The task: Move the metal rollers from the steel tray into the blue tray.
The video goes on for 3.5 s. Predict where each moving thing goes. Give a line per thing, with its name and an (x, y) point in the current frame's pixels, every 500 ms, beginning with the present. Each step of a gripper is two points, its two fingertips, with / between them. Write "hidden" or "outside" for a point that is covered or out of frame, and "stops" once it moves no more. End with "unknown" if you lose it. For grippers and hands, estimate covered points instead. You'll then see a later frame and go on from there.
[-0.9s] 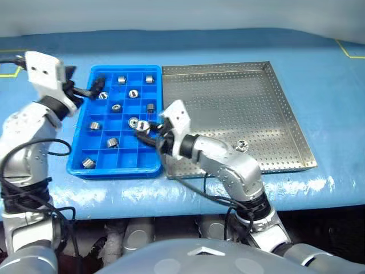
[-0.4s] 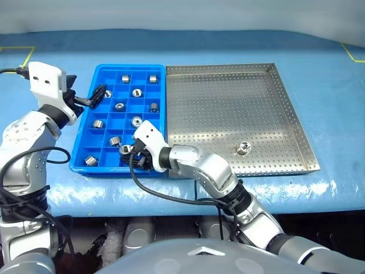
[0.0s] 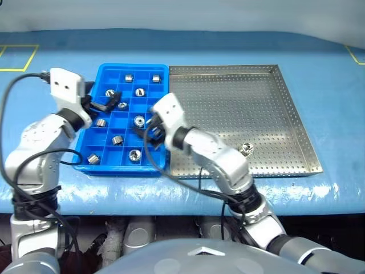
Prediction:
metal roller: (135, 155) (127, 159) (127, 159) (127, 159) (133, 156) (134, 155) (133, 159) (128, 162)
metal roller: (246, 150) (237, 144) (237, 145) (226, 134) (169, 124) (153, 137) (153, 140) hidden
left gripper: (120, 92)/(94, 82) (153, 98)/(130, 88) (154, 98)/(131, 88) (139, 95)/(115, 85) (116, 101)/(90, 92) (121, 104)/(95, 94) (153, 106)/(129, 91) (165, 123)/(147, 106)
right gripper: (133, 129)/(150, 117) (224, 143)/(238, 132) (228, 148)/(240, 140) (219, 136)/(230, 128) (163, 128)/(174, 119) (148, 140)/(159, 132) (214, 112)/(233, 107) (218, 123)/(236, 114)

